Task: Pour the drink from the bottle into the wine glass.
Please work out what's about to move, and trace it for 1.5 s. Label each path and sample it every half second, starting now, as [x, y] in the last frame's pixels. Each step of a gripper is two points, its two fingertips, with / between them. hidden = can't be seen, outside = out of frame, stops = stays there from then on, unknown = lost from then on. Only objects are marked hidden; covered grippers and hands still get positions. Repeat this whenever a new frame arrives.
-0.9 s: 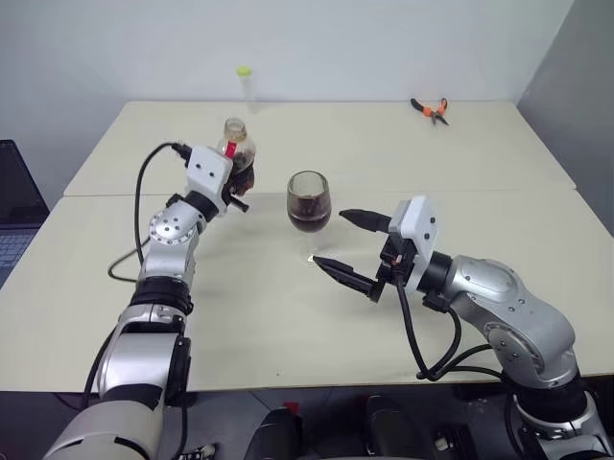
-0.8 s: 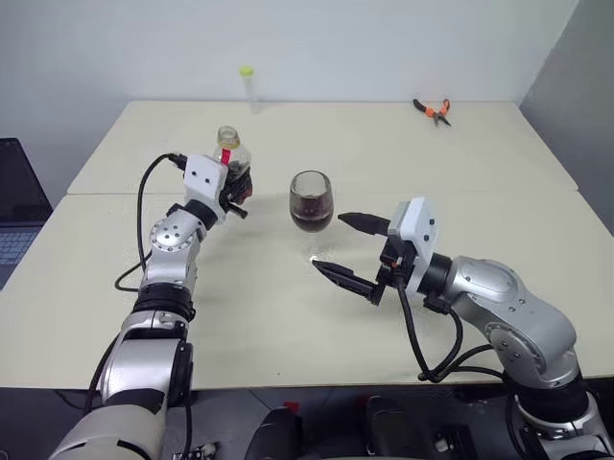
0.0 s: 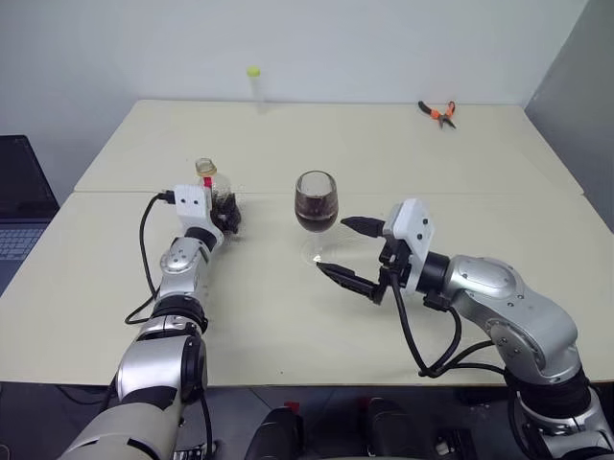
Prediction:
left gripper: [202, 190]/[234, 194] [203, 202]/[244, 213] [194, 218]/[232, 227] [165, 239]/[212, 238]
right gripper: [316, 263]/[341, 221] [318, 266]/[342, 225] [340, 281]/[364, 243] [375, 262]/[412, 242]

